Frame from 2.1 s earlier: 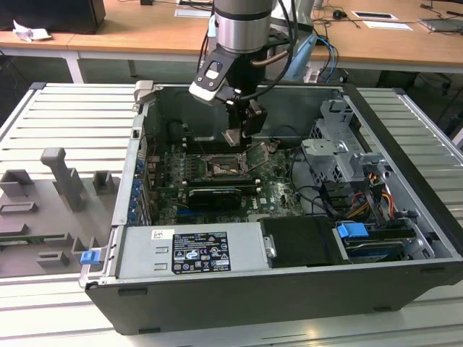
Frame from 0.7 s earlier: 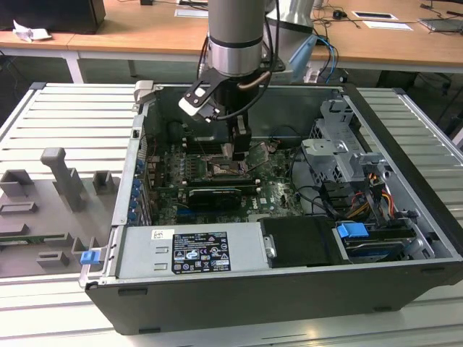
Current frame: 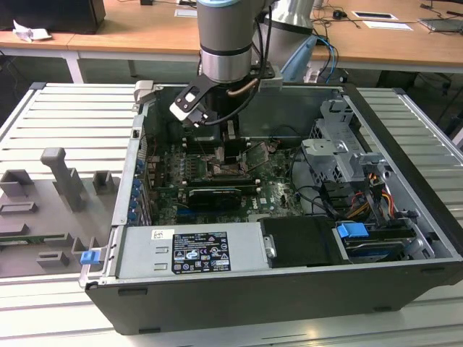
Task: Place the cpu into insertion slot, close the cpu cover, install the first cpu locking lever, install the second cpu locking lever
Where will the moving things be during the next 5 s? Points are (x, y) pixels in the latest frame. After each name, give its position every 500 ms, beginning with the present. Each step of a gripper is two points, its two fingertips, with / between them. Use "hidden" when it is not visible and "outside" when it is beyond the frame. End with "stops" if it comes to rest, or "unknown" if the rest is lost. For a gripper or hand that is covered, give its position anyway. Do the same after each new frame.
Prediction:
square silver CPU: (226, 154) (225, 155) (224, 157) (225, 160) (225, 162) stops
gripper: (230, 167)/(228, 151) (228, 167)/(225, 152) (227, 168)/(225, 153) (226, 170)/(224, 156) (226, 173)/(224, 159) stops

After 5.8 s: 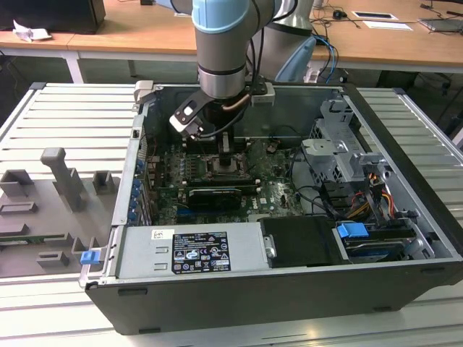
gripper: (226, 168)/(225, 165) (226, 165)/(226, 165) (226, 165)/(226, 164) (227, 159)/(227, 159) (231, 158)/(231, 158) (232, 148)/(232, 148) (243, 146)/(243, 146) (251, 146)/(251, 146) (255, 146)/(255, 146) (264, 146)/(264, 146) (272, 147)/(272, 147)

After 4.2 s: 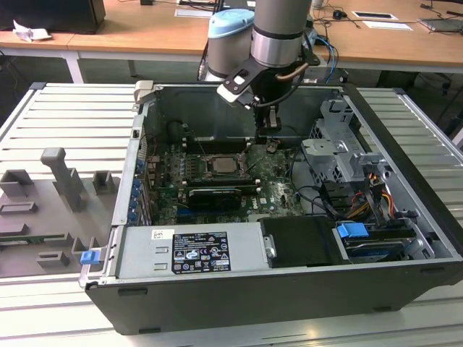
gripper: (259, 146)/(259, 146) (269, 146)/(269, 146) (272, 149)/(272, 149) (267, 150)/(267, 150) (266, 150)/(266, 150) stops

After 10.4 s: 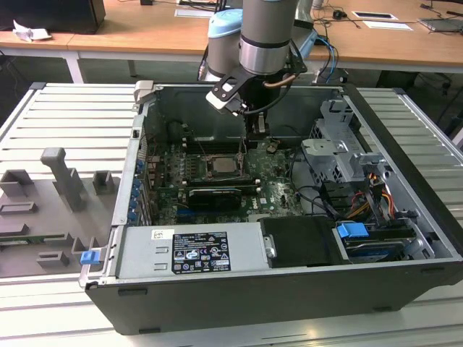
metal CPU cover frame: (240, 151) (227, 161) stops
gripper: (250, 151)/(250, 150) (246, 151)/(246, 151) (239, 153)/(239, 153) (235, 154)/(235, 154) (232, 154)/(232, 154) (231, 154)/(231, 154) (231, 154)/(231, 153) (232, 153)/(231, 152) (232, 147)/(232, 147) stops

